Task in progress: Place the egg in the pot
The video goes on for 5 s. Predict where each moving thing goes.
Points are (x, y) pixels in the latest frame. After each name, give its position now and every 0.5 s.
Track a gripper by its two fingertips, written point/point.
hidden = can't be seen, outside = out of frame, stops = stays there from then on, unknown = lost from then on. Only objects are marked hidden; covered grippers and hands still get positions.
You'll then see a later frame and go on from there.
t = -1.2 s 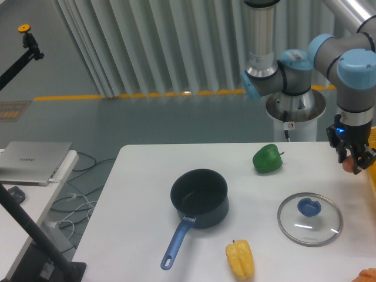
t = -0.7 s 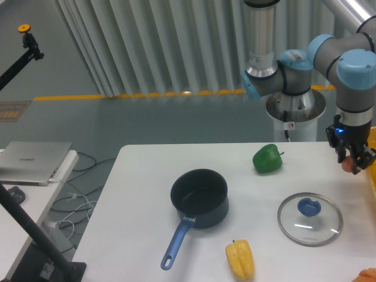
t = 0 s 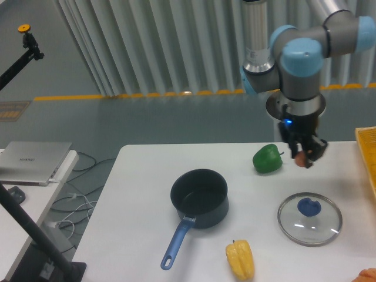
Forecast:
brown egg: (301, 159) (260, 162) (231, 171) (216, 179) (206, 185) (197, 186) (198, 189) (202, 193) (203, 197) (204, 200) (205, 202)
black two-finger gripper: (294, 157)/(308, 167) (253, 160)/(266, 169) (224, 170)/(237, 178) (210, 177)/(221, 185) (199, 183)/(210, 191) (192, 183)/(201, 192) (194, 185)/(204, 195) (196, 190)/(209, 198) (197, 195)/(209, 202) (198, 198)/(210, 206) (199, 200)/(211, 207)

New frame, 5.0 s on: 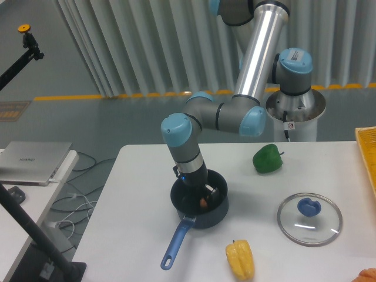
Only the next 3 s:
black two-finger gripper: (199, 200)/(211, 207) (197, 199)/(212, 208) (193, 196)/(215, 207) (203, 182)/(226, 194) (213, 168)/(237, 181) (272, 161)/(300, 177) (323, 154)/(351, 175)

